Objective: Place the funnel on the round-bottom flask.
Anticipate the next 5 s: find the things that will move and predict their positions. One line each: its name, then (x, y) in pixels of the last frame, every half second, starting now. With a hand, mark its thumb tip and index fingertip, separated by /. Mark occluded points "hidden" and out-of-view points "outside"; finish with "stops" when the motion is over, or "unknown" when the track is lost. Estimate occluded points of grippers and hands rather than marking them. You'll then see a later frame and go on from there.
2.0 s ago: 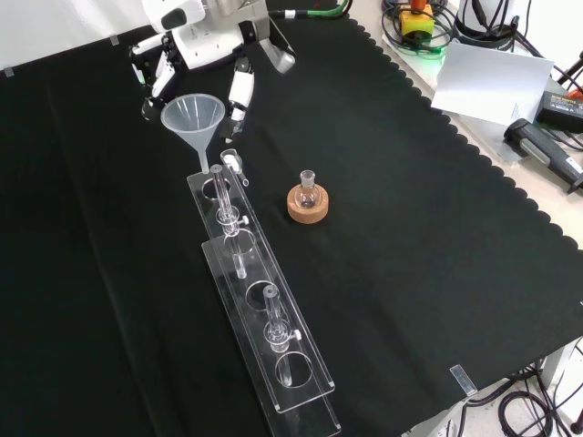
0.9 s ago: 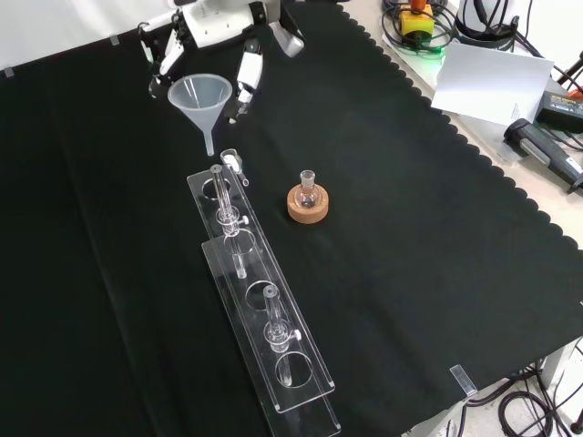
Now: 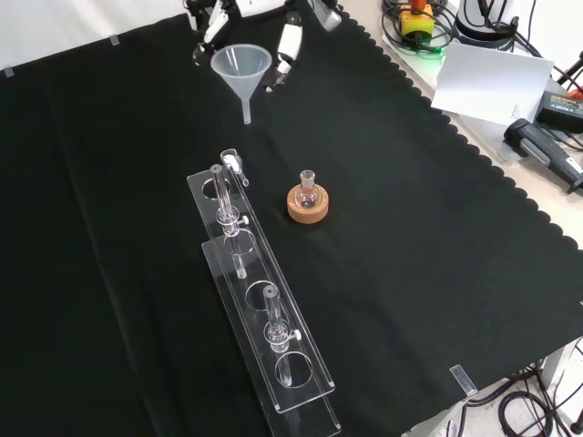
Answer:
translucent plastic funnel: (241, 71) (261, 76) (281, 80) (294, 93) (304, 104) (305, 112) (306, 120) stops
white five-fingered robot hand: (268, 88)/(200, 62) (287, 92)/(220, 68) (306, 96)/(240, 75) (317, 108)/(254, 87) (326, 119)/(265, 98) (328, 126)/(267, 107) (329, 133)/(269, 117) stops

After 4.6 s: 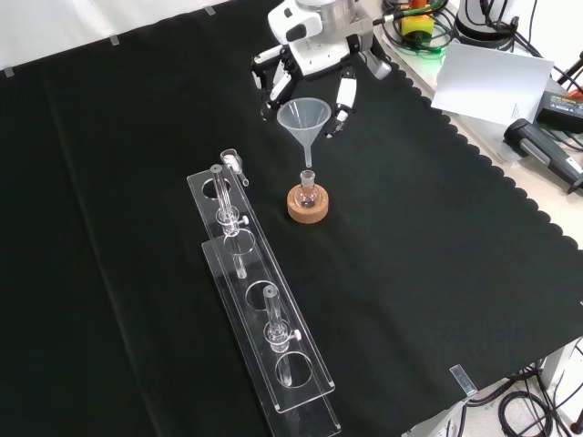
translucent plastic funnel: (304, 122) (308, 124) (312, 126) (313, 128) (309, 129) (305, 130) (303, 133) (302, 137) (298, 139) (298, 141) (301, 145)
white five-fingered robot hand: (328, 135)/(267, 117) (331, 137)/(271, 120) (334, 138)/(275, 123) (337, 141)/(277, 127) (332, 142)/(272, 127) (329, 143)/(269, 128) (326, 145)/(267, 131) (324, 148)/(266, 135) (321, 151)/(263, 137) (320, 153)/(263, 137) (323, 158)/(266, 141)

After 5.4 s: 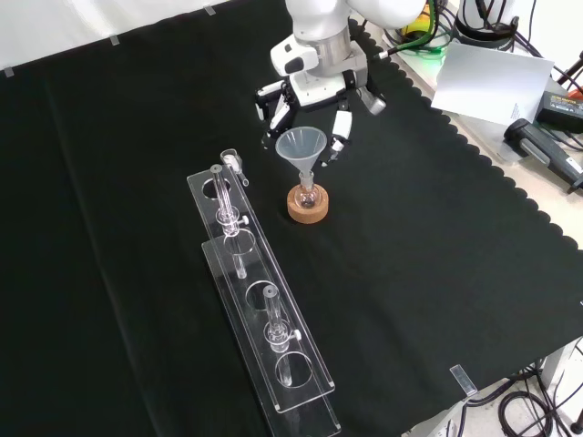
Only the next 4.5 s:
white five-fingered robot hand: (323, 163)/(268, 147) (322, 166)/(267, 149) (322, 168)/(269, 152) (326, 169)/(272, 152) (331, 170)/(276, 154) (335, 170)/(271, 153) (338, 167)/(261, 145) (342, 164)/(254, 139) (354, 155)/(258, 134) (362, 143)/(261, 126)

